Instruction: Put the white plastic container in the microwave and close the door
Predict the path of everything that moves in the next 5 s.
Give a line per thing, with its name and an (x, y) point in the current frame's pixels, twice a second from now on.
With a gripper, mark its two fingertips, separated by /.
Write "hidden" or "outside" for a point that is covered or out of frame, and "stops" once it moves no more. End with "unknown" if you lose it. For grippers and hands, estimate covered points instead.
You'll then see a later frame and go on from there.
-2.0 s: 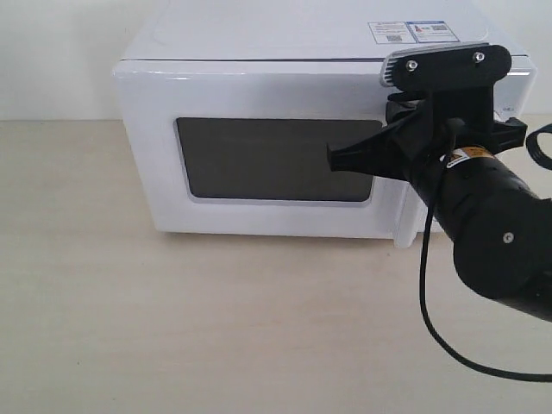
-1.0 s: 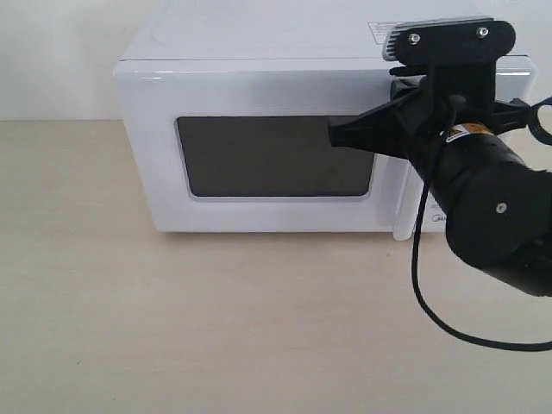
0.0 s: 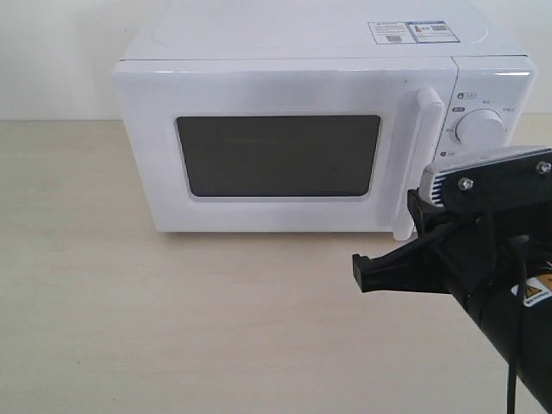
robot's right gripper: (416, 196)/(416, 195) (417, 195)/(417, 195) (454, 146)/(455, 146) outside outside outside outside outside outside outside outside

